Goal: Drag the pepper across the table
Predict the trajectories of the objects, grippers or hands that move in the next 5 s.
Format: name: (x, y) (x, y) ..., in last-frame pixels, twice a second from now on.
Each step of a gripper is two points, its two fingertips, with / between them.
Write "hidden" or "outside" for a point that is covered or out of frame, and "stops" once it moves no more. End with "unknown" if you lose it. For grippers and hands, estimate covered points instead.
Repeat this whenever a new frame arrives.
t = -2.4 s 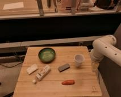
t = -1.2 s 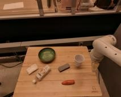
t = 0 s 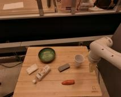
robot's right gripper: (91, 71)/(87, 58) (87, 73)/(83, 60) (84, 76)/(78, 63) (81, 80)/(74, 67) (79, 82)/(72, 69) (75, 85)/(68, 73) (74, 87)/(66, 74) (73, 87)/(66, 75) (72, 87)/(65, 75) (71, 87)/(64, 74) (70, 86)/(63, 74)

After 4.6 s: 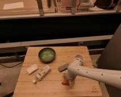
red pepper: (68, 82) (68, 82) (68, 82) (67, 81) (66, 77) (67, 76) (69, 75) (70, 74) (71, 73) (72, 73) (72, 73)
robot's right gripper: (71, 86)/(64, 74) (70, 85)/(63, 74) (69, 85)/(62, 73) (67, 83)/(62, 75) (64, 79)/(64, 77) (67, 76)/(66, 75) (68, 76)/(67, 75) (70, 75)/(69, 74) (71, 75)/(70, 74) (72, 74)/(71, 74) (74, 74)/(73, 73)

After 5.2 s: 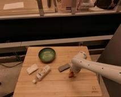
red pepper: (73, 73) (76, 72) (77, 72) (79, 72) (80, 72) (80, 72) (80, 72) (80, 72) stops
robot's right gripper: (73, 74)/(72, 73) (76, 74)/(75, 73) (78, 74)/(77, 73) (79, 73)/(78, 73) (80, 73)/(79, 73) (81, 73)/(80, 73) (81, 73)/(80, 73) (81, 74)/(80, 73) stops

